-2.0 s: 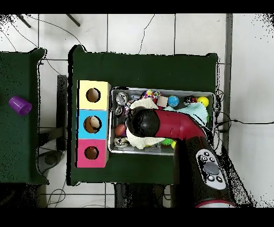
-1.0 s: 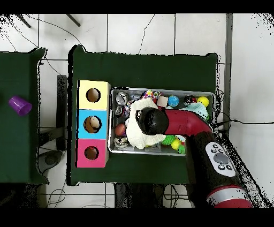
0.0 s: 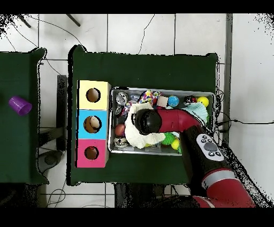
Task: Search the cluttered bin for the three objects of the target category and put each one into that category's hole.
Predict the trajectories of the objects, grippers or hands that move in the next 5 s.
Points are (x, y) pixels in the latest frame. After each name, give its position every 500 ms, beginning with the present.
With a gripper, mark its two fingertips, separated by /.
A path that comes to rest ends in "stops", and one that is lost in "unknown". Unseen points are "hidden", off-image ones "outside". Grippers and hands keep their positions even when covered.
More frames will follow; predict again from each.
cream cloth: (143, 125) (142, 125) (139, 125) (132, 129) (126, 131) (123, 132) (119, 133) (120, 133) (126, 133) (129, 132) (129, 132)
gripper: (140, 116)/(143, 116) (139, 115)/(139, 115) (139, 119)/(139, 119) (133, 127)/(133, 127) (127, 131)/(127, 131) (124, 133)/(124, 133) (118, 135)/(118, 135) (120, 135)/(120, 135) (129, 134)/(129, 134) stops

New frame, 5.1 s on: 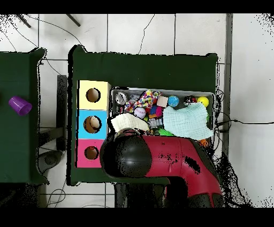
cream cloth: (129, 132) (129, 132) (125, 138) (127, 134) stops
white baseball: (140, 113) (140, 113) (142, 113) (145, 116) stops
gripper: (130, 134)/(130, 134) (130, 134)/(130, 134) (125, 134)/(136, 133) (125, 133)/(137, 132) (142, 132)/(153, 132) (159, 133)/(170, 134) (167, 133)/(178, 133) (180, 128)/(190, 129) (194, 116)/(203, 116) (196, 102)/(204, 102) (190, 100)/(199, 99)

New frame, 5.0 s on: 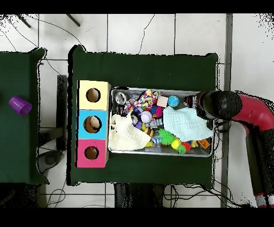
gripper: (190, 100)/(198, 99) (185, 100)/(193, 100) (184, 103)/(192, 102) (183, 106)/(191, 105) (180, 107)/(188, 105) (179, 108)/(187, 106) (182, 110)/(190, 108) (193, 116)/(200, 115) (203, 124)/(211, 123) (201, 129)/(209, 128) (195, 128)/(203, 126)

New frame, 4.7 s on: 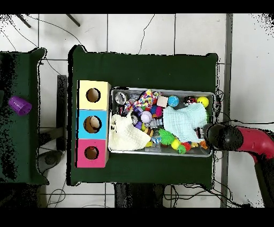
light blue cloth: (186, 122) (184, 122) (183, 121) (181, 122) (174, 125) (161, 129) (150, 133) (144, 139) (141, 140) (139, 141) (137, 142)
gripper: (198, 129)/(206, 128) (194, 126)/(201, 124) (196, 123)/(196, 123) (192, 127)/(192, 127) (179, 135)/(179, 135) (166, 139)/(166, 139) (152, 147)/(152, 147) (146, 154)/(146, 154) (142, 155)/(142, 155) (139, 157)/(139, 157) (136, 159)/(136, 159)

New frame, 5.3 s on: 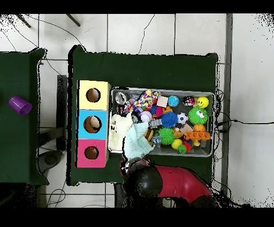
light blue cloth: (137, 143) (134, 147) stops
gripper: (134, 161)/(134, 161) (131, 160)/(140, 158) (131, 155)/(140, 154) (134, 142)/(143, 142) (133, 125)/(142, 125) (132, 111)/(141, 111) (141, 103)/(151, 102) (157, 99)/(166, 99) (163, 98)/(172, 98) (161, 101)/(170, 100) (155, 104)/(164, 102)

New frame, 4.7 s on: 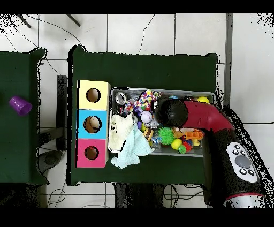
gripper: (158, 103)/(167, 101) (154, 105)/(162, 103) (152, 107)/(160, 105) (150, 109)/(158, 107) (151, 109)/(159, 107) (161, 108)/(170, 107) (165, 107)/(173, 106) (158, 103)/(166, 102) (153, 104)/(161, 102) (151, 108)/(159, 106) (151, 109)/(158, 108)

